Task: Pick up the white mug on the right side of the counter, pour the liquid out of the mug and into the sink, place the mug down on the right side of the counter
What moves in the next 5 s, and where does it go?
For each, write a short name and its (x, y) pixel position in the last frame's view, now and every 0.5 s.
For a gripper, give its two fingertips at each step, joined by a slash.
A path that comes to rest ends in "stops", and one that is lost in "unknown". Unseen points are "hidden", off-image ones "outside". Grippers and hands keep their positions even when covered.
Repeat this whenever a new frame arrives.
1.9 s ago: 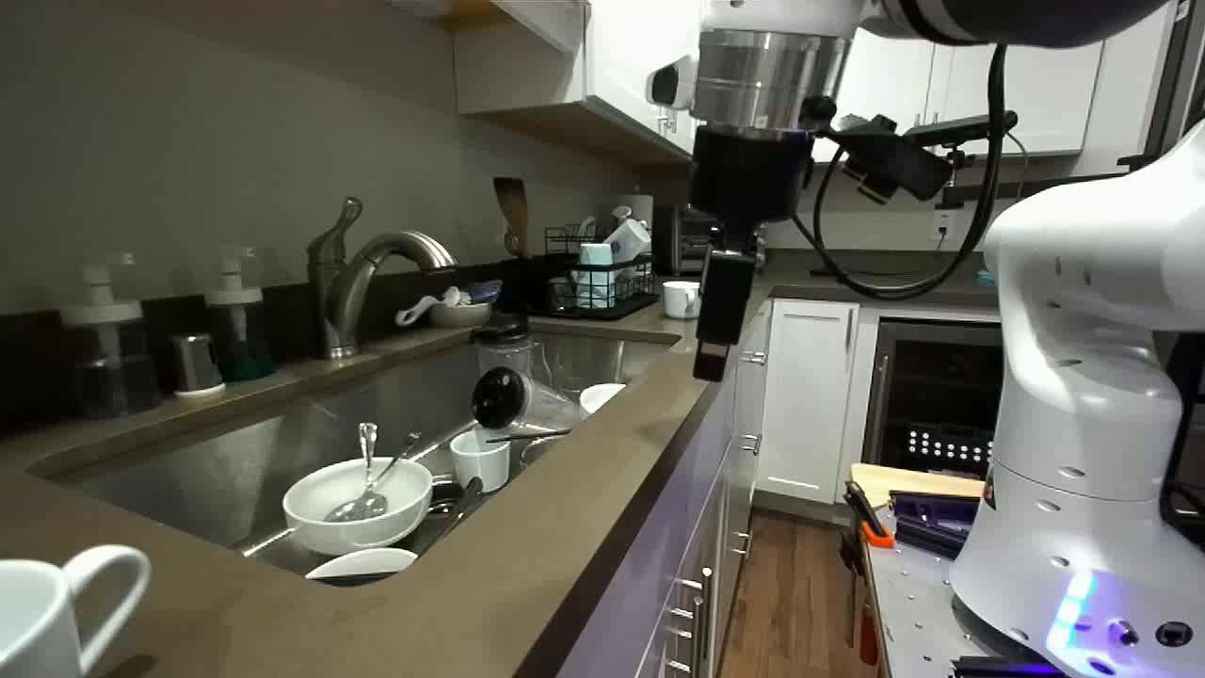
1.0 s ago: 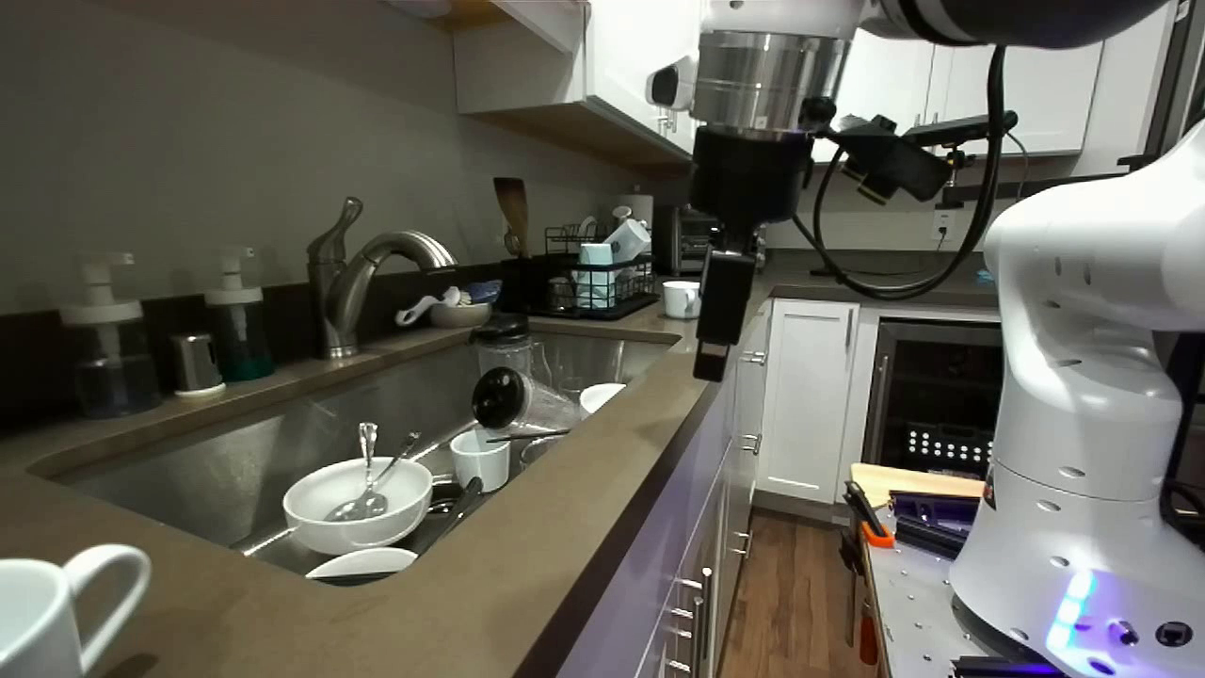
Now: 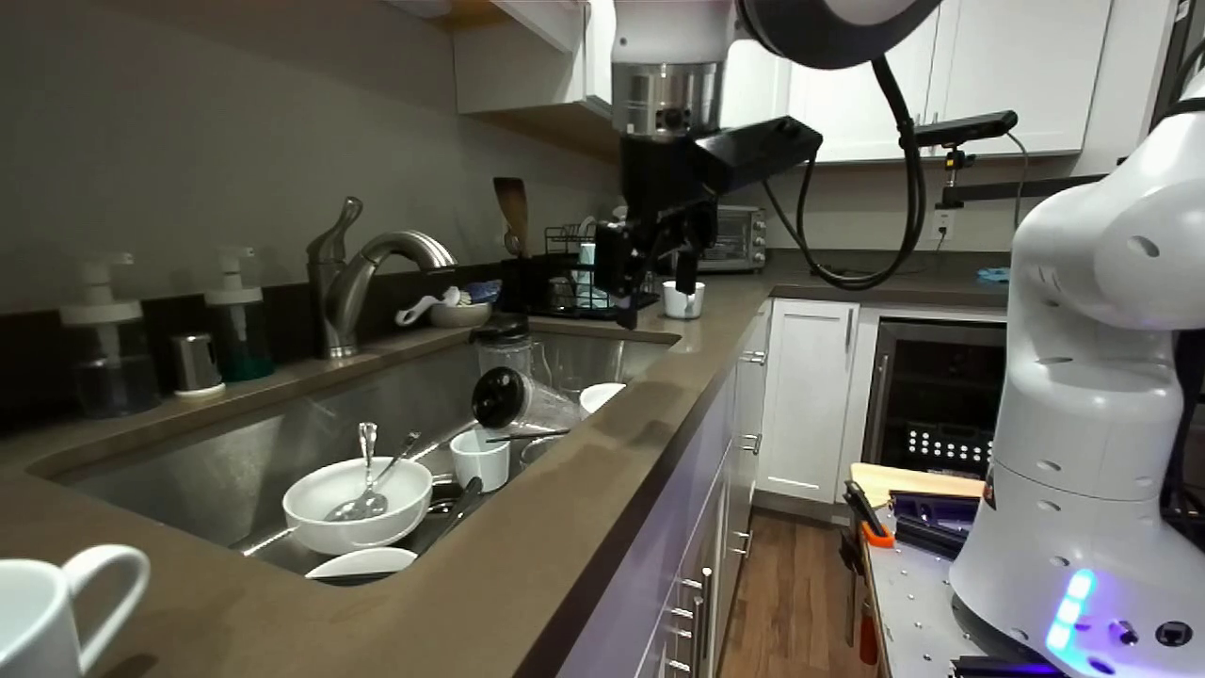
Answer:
gripper: (683, 293)/(628, 324) (671, 289)/(604, 308) (664, 272)/(598, 280) (664, 262)/(605, 265) (673, 254)/(617, 255) (692, 253)/(638, 253) (695, 255)/(642, 255) (697, 265)/(644, 266) (706, 282)/(655, 285) (720, 287)/(670, 288) (720, 294)/(672, 296)

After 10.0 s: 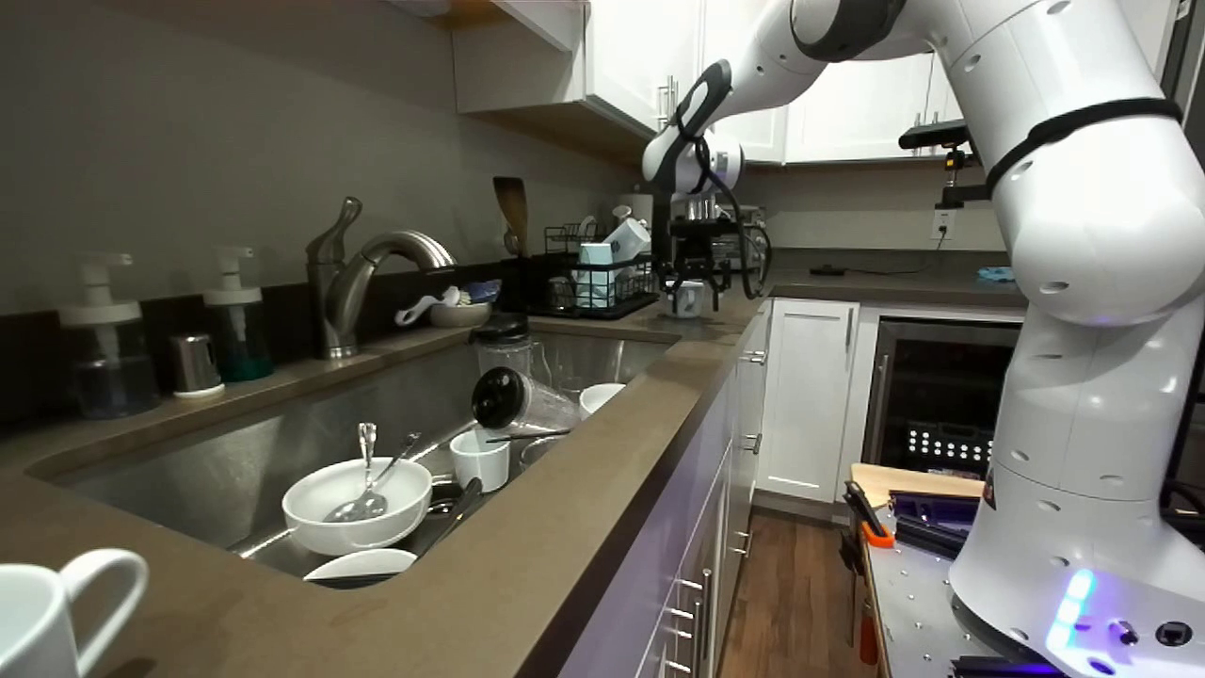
white mug: (683, 299) (683, 299) (683, 299) (683, 299) (683, 299) (685, 299) (685, 299) (685, 298) (690, 289) (694, 280) (696, 279)
gripper: (714, 312)/(677, 314) (708, 310)/(677, 312) (706, 307)/(675, 309) (702, 308)/(676, 310) (701, 310)/(679, 311) (694, 311)/(685, 312) (693, 311)/(686, 311) (694, 311)/(687, 311) (697, 305)/(690, 305) (702, 295)/(694, 295) (706, 291)/(699, 292)

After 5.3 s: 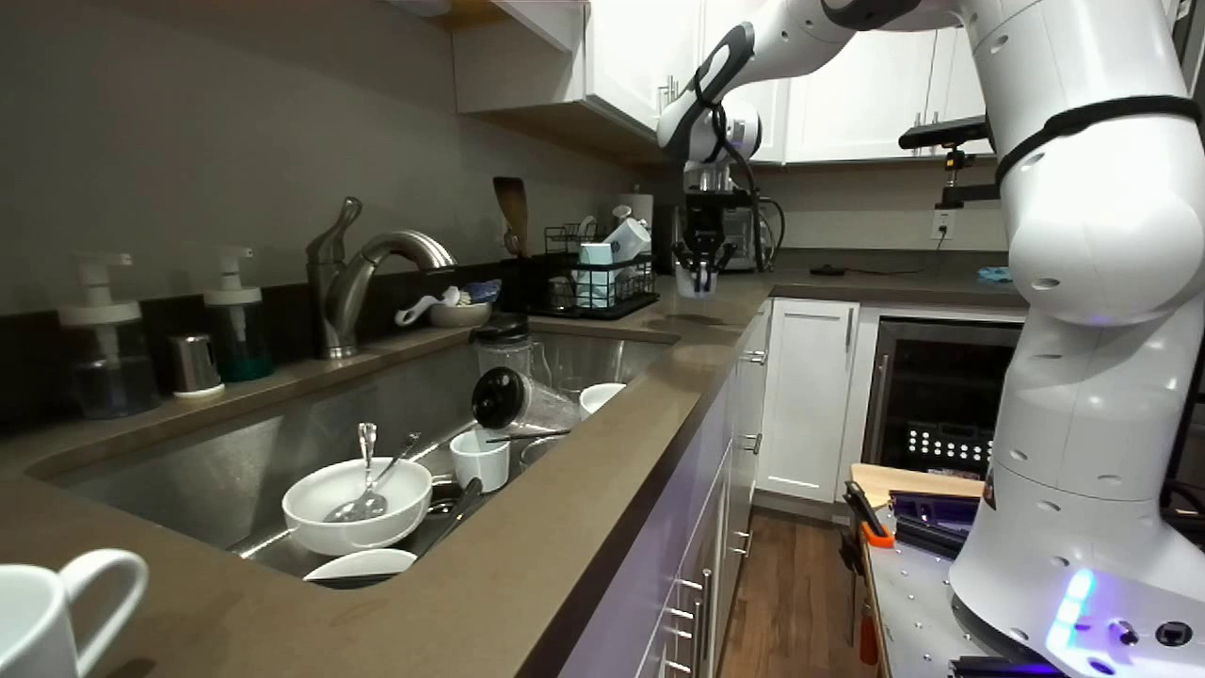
white mug: (697, 279) (695, 284) (683, 284) (671, 283) (653, 287) (637, 293) (635, 295) (634, 296) (632, 304) (625, 314) (617, 318)
gripper: (706, 292)/(699, 292) (705, 296)/(698, 296) (698, 310)/(690, 310) (694, 299)/(687, 299) (680, 296)/(674, 296) (665, 307)/(660, 307) (668, 308)/(665, 308) (669, 308)/(665, 308) (671, 317)/(667, 318) (661, 323)/(660, 324) (653, 325)/(655, 327)

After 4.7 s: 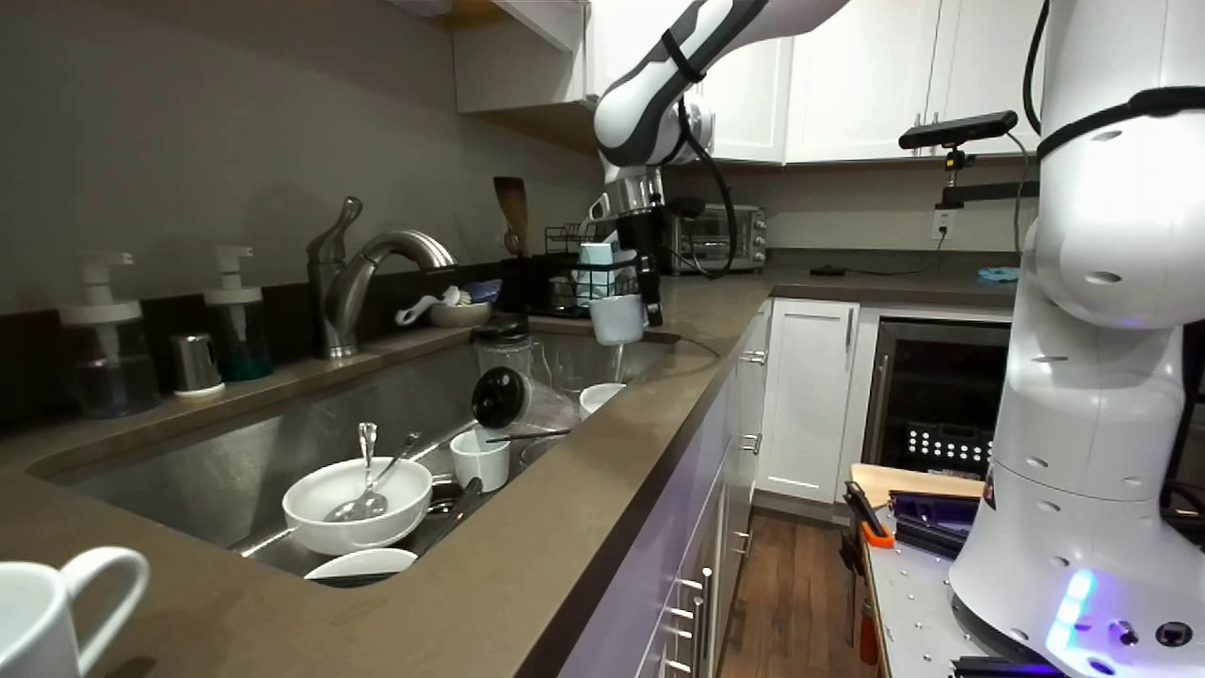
white mug: (619, 318) (615, 318) (614, 323) (615, 325) (616, 329) (605, 326) (584, 315) (582, 295) (579, 279) (586, 265) (589, 259)
gripper: (657, 325)/(657, 327) (651, 321)/(654, 323) (647, 319)/(652, 322) (649, 322)/(654, 325) (649, 322)/(654, 326) (638, 318)/(644, 322) (608, 296)/(615, 300) (601, 266)/(609, 268) (586, 244)/(596, 246) (589, 226)/(598, 227) (593, 214)/(602, 215)

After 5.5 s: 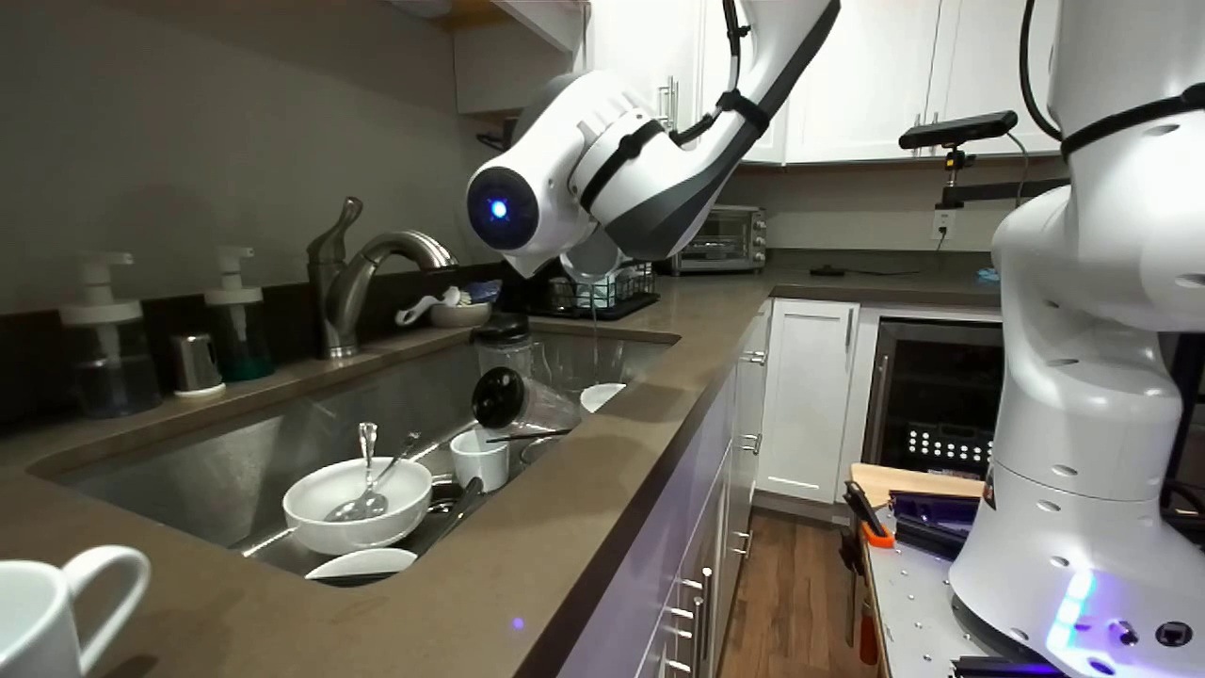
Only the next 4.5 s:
white mug: (591, 252) (593, 255) (593, 257) (593, 265) (595, 284) (610, 285) (623, 285) (631, 286) stops
gripper: (592, 208)/(601, 209) (591, 212)/(601, 213) (591, 212)/(601, 213) (591, 223)/(601, 224) (598, 249)/(607, 250) (622, 256)/(631, 258) (645, 269)/(652, 272) (653, 273)/(659, 277) (663, 276)/(668, 280) (666, 276)/(671, 280)

